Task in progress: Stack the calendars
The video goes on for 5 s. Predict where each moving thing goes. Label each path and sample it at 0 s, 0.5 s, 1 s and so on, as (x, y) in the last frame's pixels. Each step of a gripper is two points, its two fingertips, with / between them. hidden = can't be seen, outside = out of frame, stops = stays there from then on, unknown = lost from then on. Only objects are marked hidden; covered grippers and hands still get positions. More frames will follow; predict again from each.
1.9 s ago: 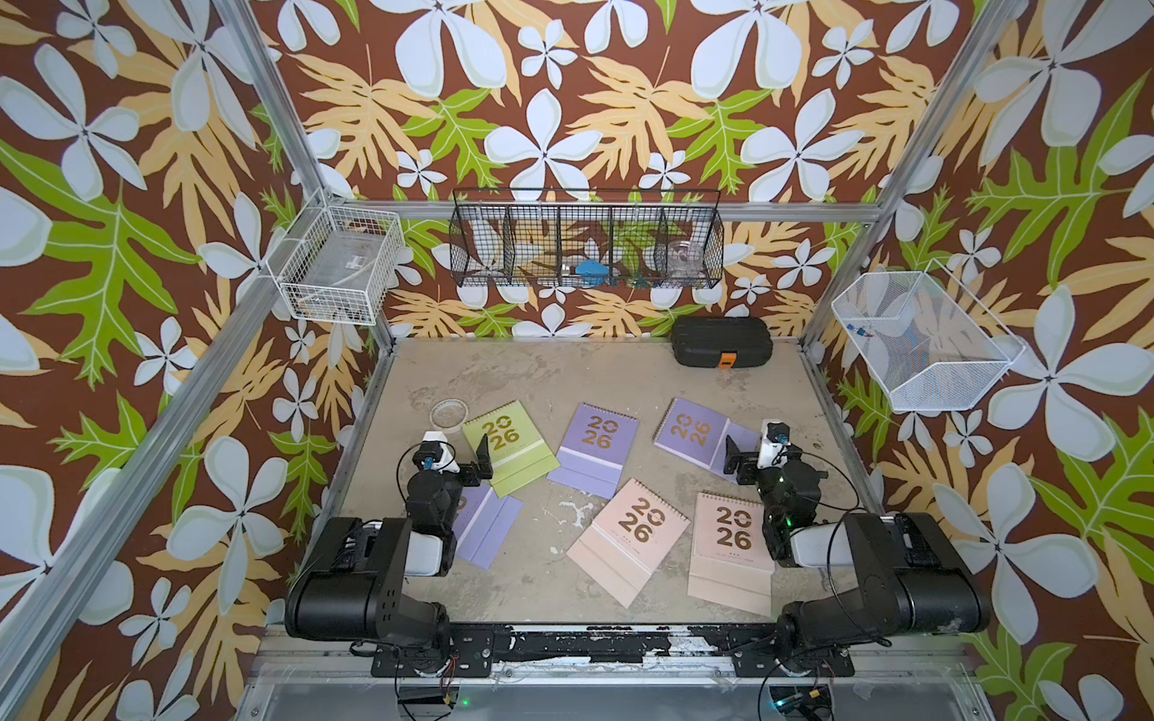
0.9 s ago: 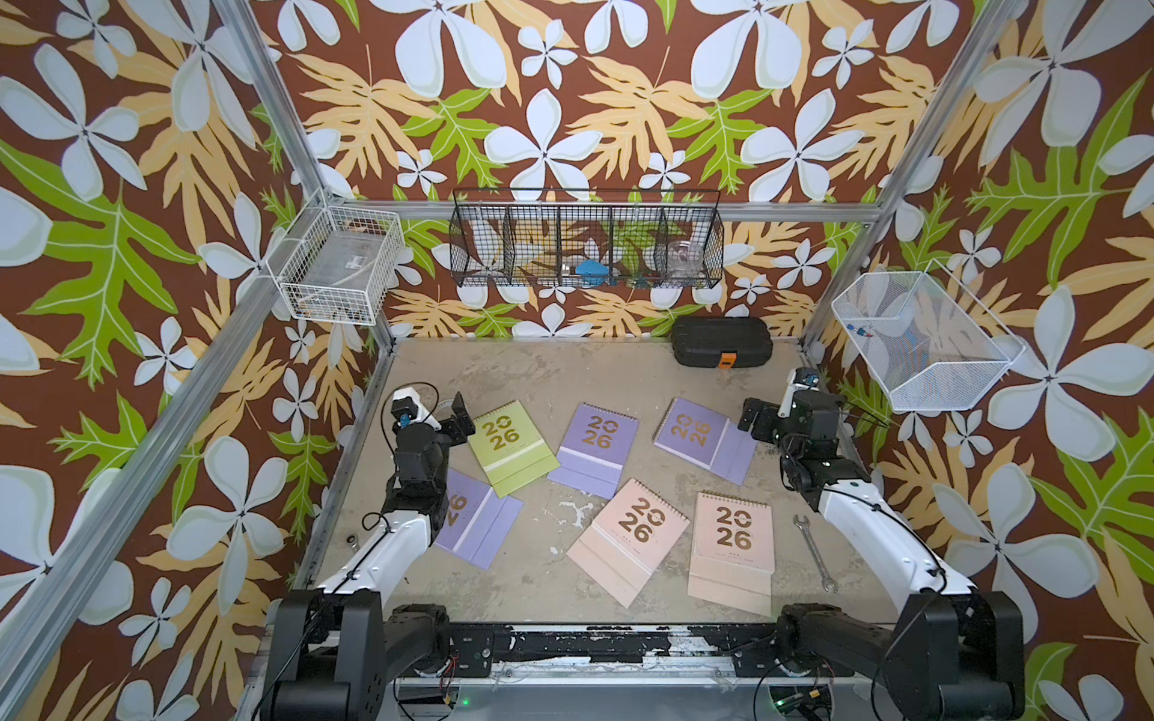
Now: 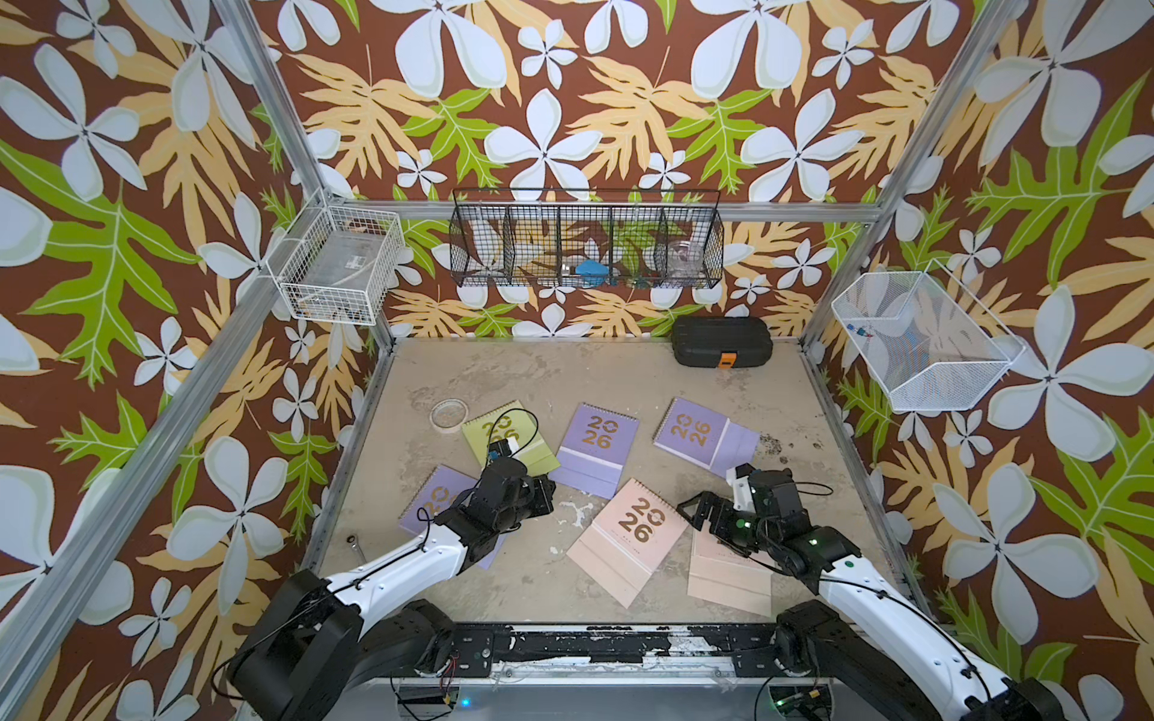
robot's left gripper: (552, 485)/(553, 484) (574, 497)/(575, 497) (581, 520)/(582, 519) (586, 531)/(587, 531) (590, 536)/(591, 536) (595, 542)/(595, 542) (600, 541)/(600, 540) (601, 540)/(602, 540) (598, 513)/(598, 513) (552, 443)/(553, 443) (547, 416)/(548, 415)
robot's right gripper: (678, 508)/(709, 528) (662, 521)/(692, 541) (653, 518)/(684, 539) (651, 513)/(682, 532) (649, 495)/(680, 512) (644, 487)/(675, 502) (645, 482)/(674, 496) (644, 481)/(673, 495) (660, 458)/(690, 474) (652, 445)/(681, 465) (623, 432)/(650, 455)

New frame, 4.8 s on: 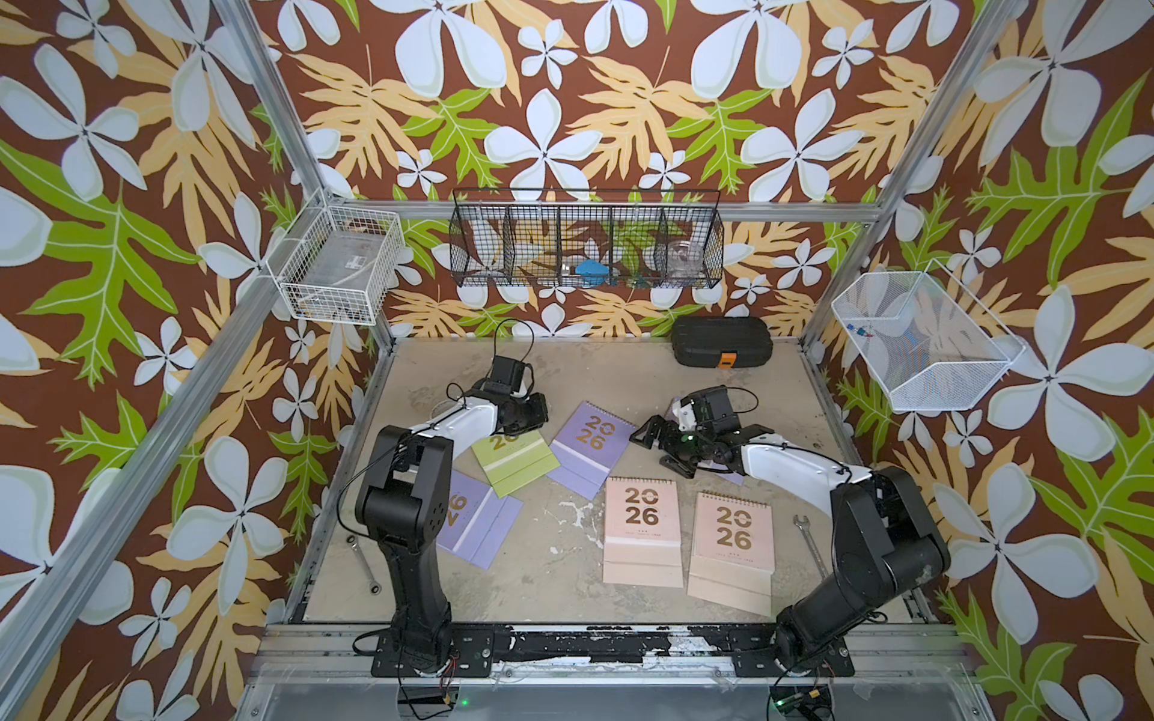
purple 2026 calendar: (588, 449) (588, 449) (588, 449) (588, 447) (587, 441) (586, 436) (591, 435) (609, 441) (640, 482) (649, 515) (648, 525)
robot's left gripper: (546, 418)/(547, 418) (550, 416)/(551, 416) (555, 425)/(556, 425) (559, 432)/(559, 432) (561, 431)/(561, 431) (559, 431)/(560, 431) (561, 420)/(561, 419) (560, 413)/(560, 413) (569, 440)/(570, 439) (582, 474)/(582, 474) (590, 495)/(591, 495)
robot's right gripper: (632, 438)/(660, 460) (615, 432)/(642, 456) (607, 433)/(633, 458) (597, 428)/(621, 454) (593, 409)/(608, 431) (604, 417)/(612, 426) (611, 420)/(613, 423) (629, 421)/(632, 423) (668, 465)/(670, 467) (675, 502)/(677, 503) (673, 507)/(675, 509)

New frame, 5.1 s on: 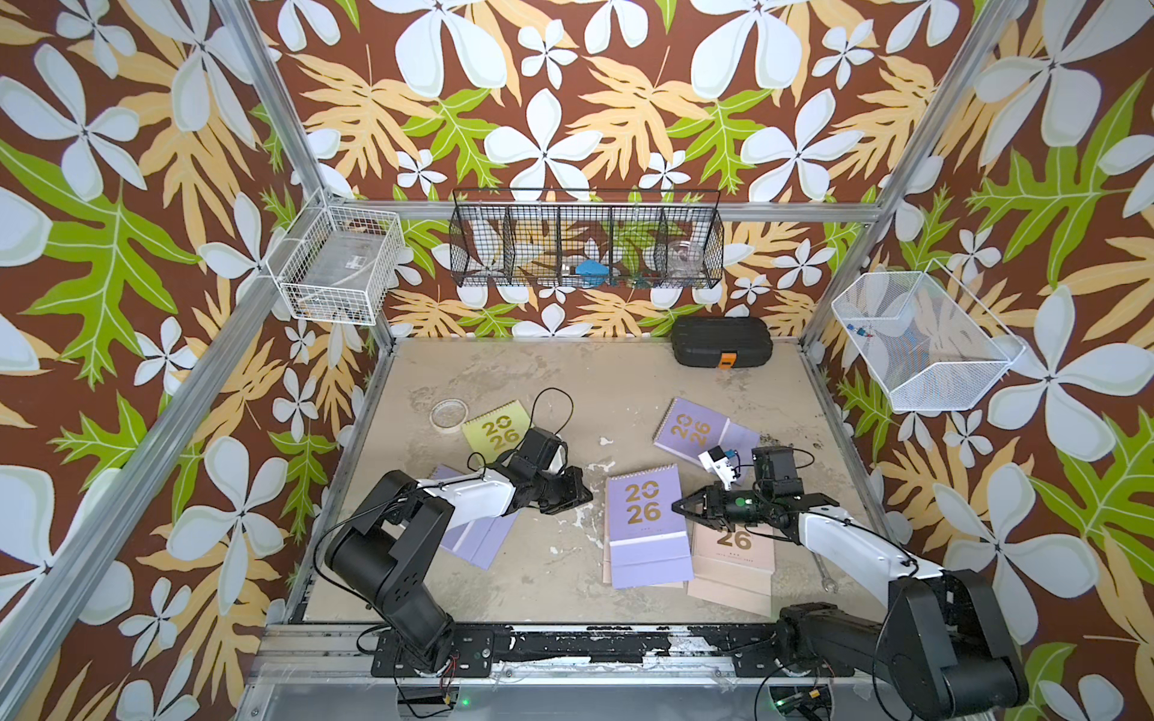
robot's left gripper: (591, 498)/(592, 497) (596, 504)/(597, 503) (599, 504)/(599, 504) (600, 504)/(601, 504) (602, 505)/(603, 504) (604, 505)/(604, 504) (605, 503)/(606, 503) (606, 501)/(606, 501) (606, 495)/(607, 495) (615, 480)/(616, 480) (656, 489)/(657, 489)
robot's right gripper: (673, 507)/(675, 509) (673, 506)/(674, 508) (672, 508)/(673, 510) (671, 511)/(672, 513) (673, 512)/(676, 515) (676, 515)/(681, 521) (676, 518)/(681, 523) (675, 519)/(680, 524) (675, 509)/(683, 518) (714, 491)/(733, 508) (742, 500)/(774, 528)

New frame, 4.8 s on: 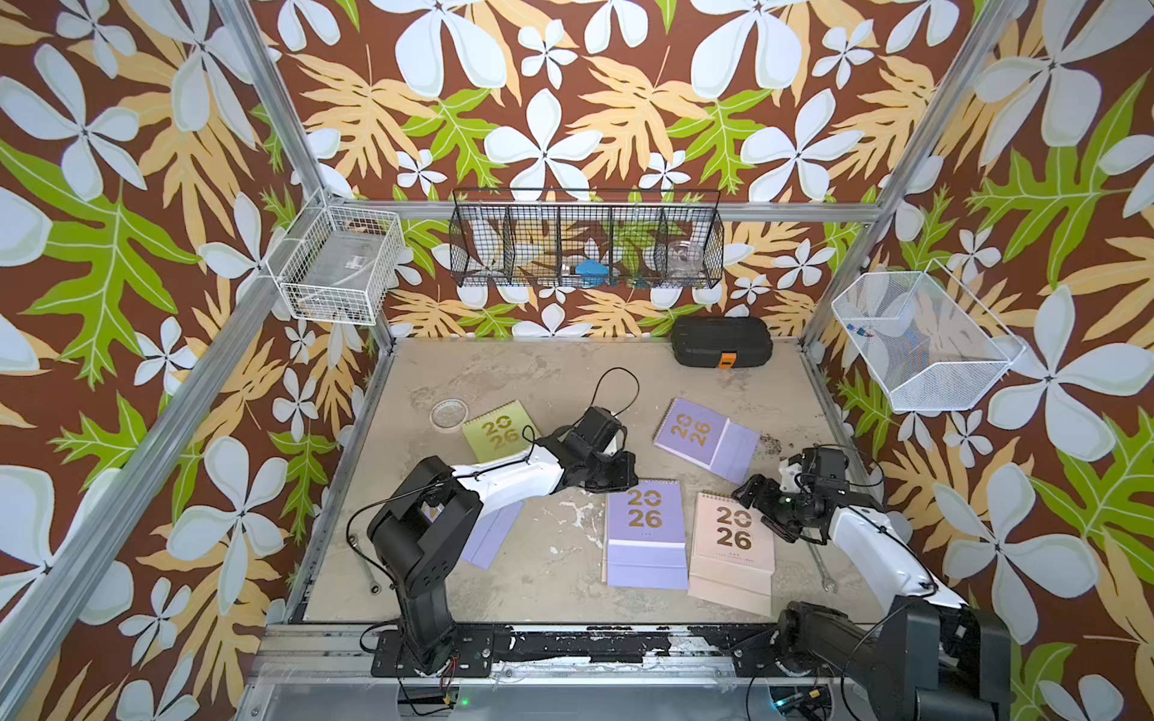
pink 2026 calendar: (732, 552) (732, 552) (732, 552) (734, 550) (737, 544) (740, 529) (732, 519) (718, 515) (723, 507) (732, 492) (711, 500)
robot's left gripper: (637, 482)/(638, 482) (682, 502)/(683, 502) (695, 509)/(696, 509) (695, 513)/(696, 514) (698, 514)/(699, 515) (691, 511)/(692, 511) (691, 508)/(692, 508) (707, 485)/(708, 485) (713, 480)/(714, 480) (709, 460)/(710, 460) (656, 448)/(657, 448)
robot's right gripper: (734, 495)/(762, 519) (744, 504)/(779, 535) (740, 500)/(772, 532) (739, 496)/(770, 527) (742, 494)/(770, 521) (748, 470)/(759, 482) (739, 457)/(746, 466) (726, 472)/(732, 482) (742, 480)/(745, 483) (757, 452)/(761, 454) (729, 458)/(732, 460)

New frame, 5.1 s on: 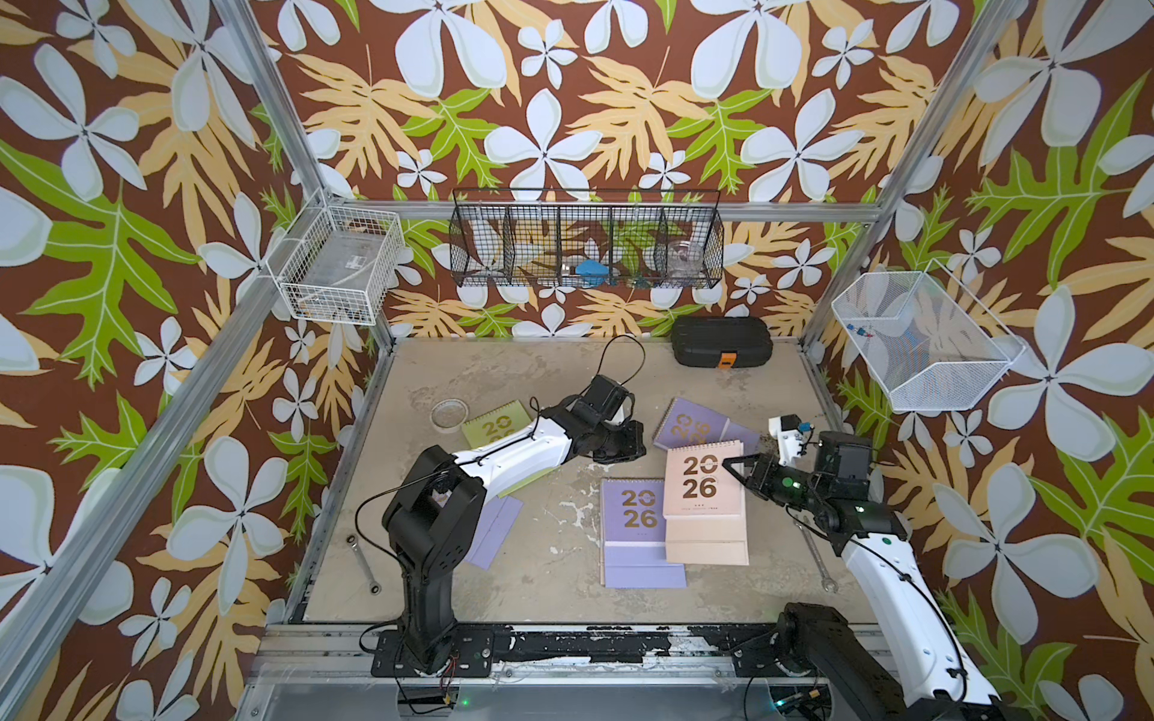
pink 2026 calendar: (705, 503) (680, 521) (670, 522) (659, 523) (649, 525) stops
robot's left gripper: (645, 452)/(646, 452) (608, 475)/(609, 475) (600, 493)/(600, 493) stops
robot's right gripper: (723, 462)/(726, 464) (695, 478)/(697, 480) (680, 484)/(681, 486) (671, 480)/(673, 482) (666, 482)/(667, 484) (661, 485)/(662, 487) (660, 485)/(662, 487) (660, 483)/(667, 490) (657, 486)/(670, 496) (658, 482)/(677, 495) (652, 497)/(675, 509)

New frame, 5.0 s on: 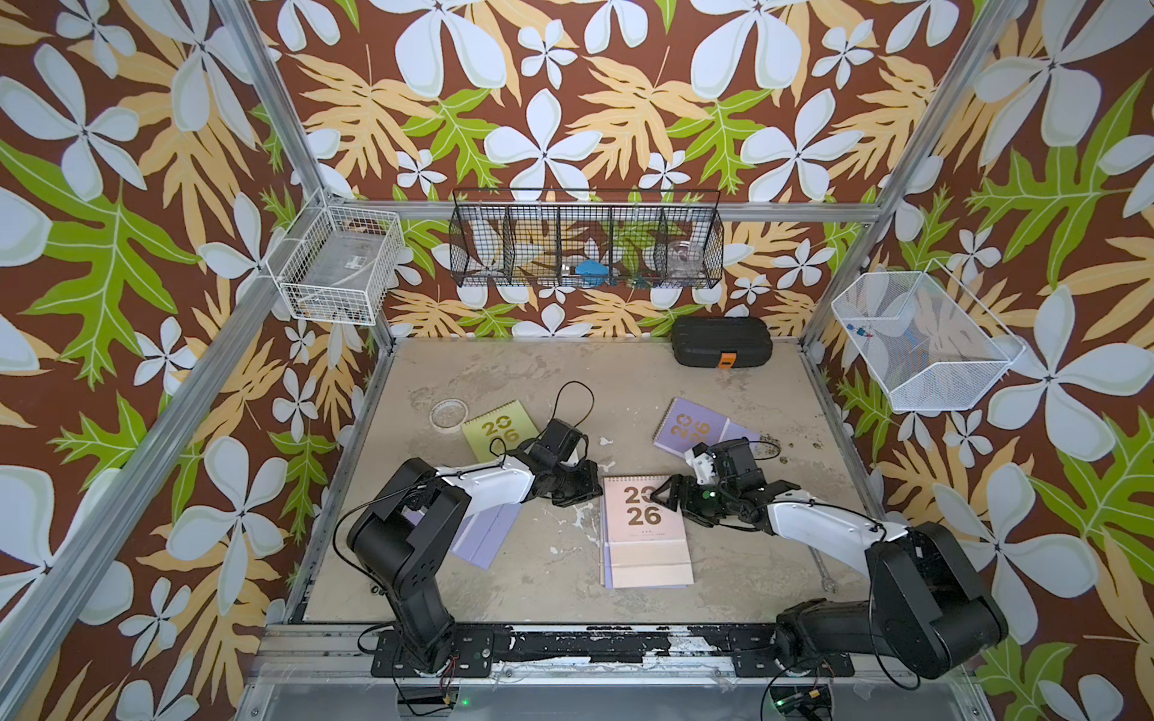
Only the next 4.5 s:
purple 2026 calendar: (705, 438) (705, 438) (705, 438) (705, 438) (705, 438) (705, 438) (705, 438) (705, 438) (687, 429) (678, 424)
robot's left gripper: (601, 492)/(602, 492) (599, 493)/(600, 492) (589, 507)/(590, 507) (597, 516)/(597, 516) (597, 513)/(598, 513) (609, 459)/(610, 459) (628, 425)/(644, 419) (638, 421)/(658, 413) stops
robot's right gripper: (652, 497)/(675, 509) (656, 492)/(680, 505) (692, 501)/(724, 511) (683, 519)/(714, 526) (684, 512)/(714, 520) (713, 455)/(741, 469) (704, 430)/(727, 446) (698, 428)/(720, 444) (682, 421)/(701, 435) (675, 417)/(691, 430)

